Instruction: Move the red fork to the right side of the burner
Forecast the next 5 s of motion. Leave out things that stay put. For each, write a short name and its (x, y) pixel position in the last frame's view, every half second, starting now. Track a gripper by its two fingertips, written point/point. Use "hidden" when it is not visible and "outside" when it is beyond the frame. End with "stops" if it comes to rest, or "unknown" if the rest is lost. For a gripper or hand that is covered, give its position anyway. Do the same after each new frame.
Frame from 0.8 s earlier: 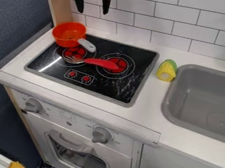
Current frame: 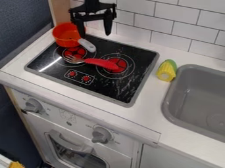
red-handled fork: (93, 62) (93, 62) (93, 62) (93, 62) (93, 62) (95, 61) (95, 64) (94, 67) (98, 67) (105, 67) (124, 63)
black robot gripper: (83, 38)/(108, 35) (92, 48)/(116, 39) (94, 58)/(115, 48) (92, 68)/(111, 56) (91, 71)/(110, 60) (96, 69)/(107, 62) (96, 72)/(105, 65) (95, 75)/(105, 69) (96, 76)/(109, 70) (100, 76)/(115, 73) (117, 69)/(131, 71)

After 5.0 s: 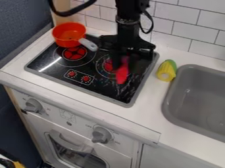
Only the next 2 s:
red-handled fork: (124, 63) (127, 72) (129, 76) stops
black robot gripper: (117, 69)/(131, 71) (118, 79)/(133, 81) (120, 84)/(133, 87) (114, 83)/(137, 88) (115, 66)/(140, 69)

